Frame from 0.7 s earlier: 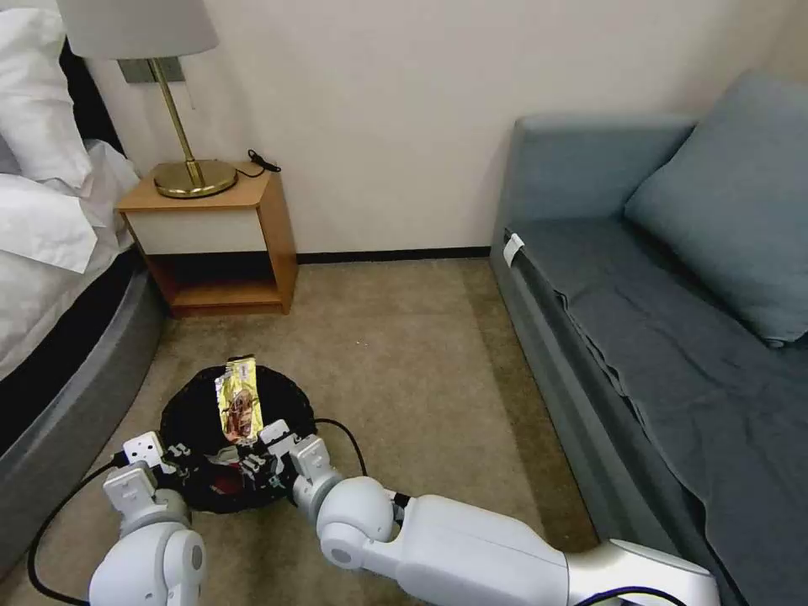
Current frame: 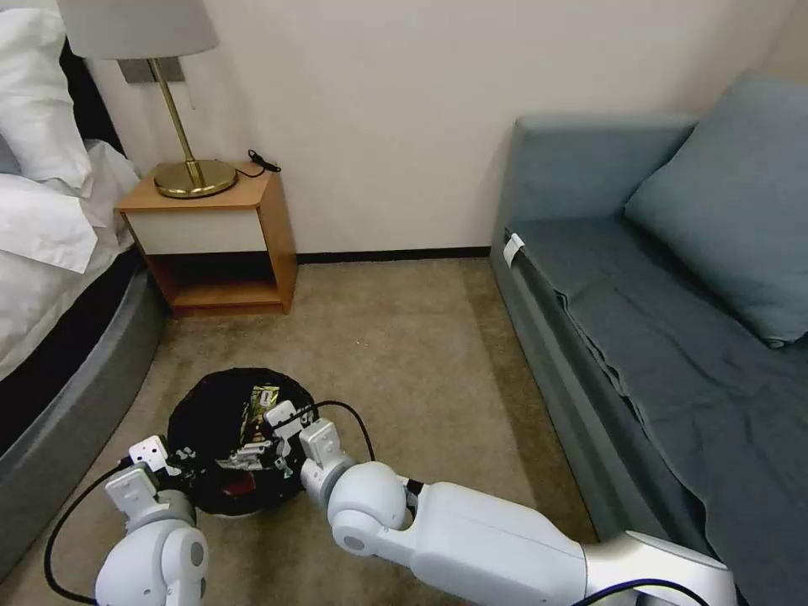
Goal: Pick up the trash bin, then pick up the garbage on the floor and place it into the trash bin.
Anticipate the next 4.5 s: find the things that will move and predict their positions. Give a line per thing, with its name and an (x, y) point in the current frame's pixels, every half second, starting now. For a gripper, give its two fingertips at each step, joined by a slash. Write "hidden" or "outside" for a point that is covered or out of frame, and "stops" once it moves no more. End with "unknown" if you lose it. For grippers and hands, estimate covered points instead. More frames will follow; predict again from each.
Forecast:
white trash bin with black liner: (242, 443) (247, 450) (251, 457) stops
gold snack wrapper: (259, 418) (258, 427) (257, 436) stops
robot's left gripper: (179, 446)/(180, 446) (195, 469)/(196, 468) (187, 480)/(191, 477) (146, 441)/(183, 423) (159, 393)/(223, 384) (194, 388)/(257, 385) (191, 385)/(256, 382) (179, 389)/(247, 384) stops
robot's right gripper: (285, 407)/(233, 440) (307, 376)/(255, 405) (318, 378)/(267, 406) (319, 372)/(267, 398) (453, 284)/(399, 298) (585, 303)/(517, 302) (593, 330)/(525, 326) (570, 340)/(504, 338) stops

